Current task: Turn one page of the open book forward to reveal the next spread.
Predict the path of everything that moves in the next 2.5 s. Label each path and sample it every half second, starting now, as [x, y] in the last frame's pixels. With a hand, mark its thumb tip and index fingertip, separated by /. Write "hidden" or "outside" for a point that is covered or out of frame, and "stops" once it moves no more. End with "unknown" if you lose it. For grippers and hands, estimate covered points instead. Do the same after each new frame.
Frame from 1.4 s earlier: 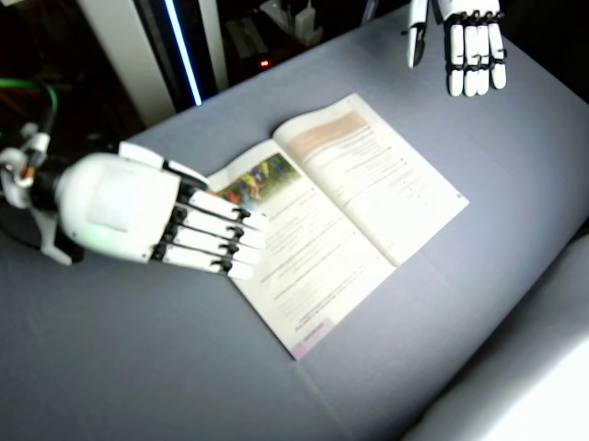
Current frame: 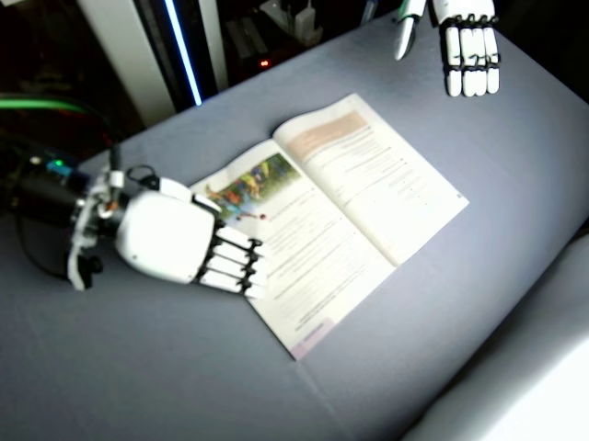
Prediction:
book page with colorful photo: [283, 243] [306, 230] [336, 193] [349, 182] [357, 180] [366, 177]
left white robot hand: [224, 210]/[268, 250] [253, 196]/[299, 236] [296, 150]/[345, 180] [314, 107]/[366, 124] [324, 66]/[378, 72] [334, 25]/[391, 20]
right white robot hand: [399, 59]/[454, 95] [399, 58]/[455, 94] [403, 58]/[461, 92] [411, 52]/[474, 84] [419, 45]/[487, 75] [428, 37]/[501, 65]

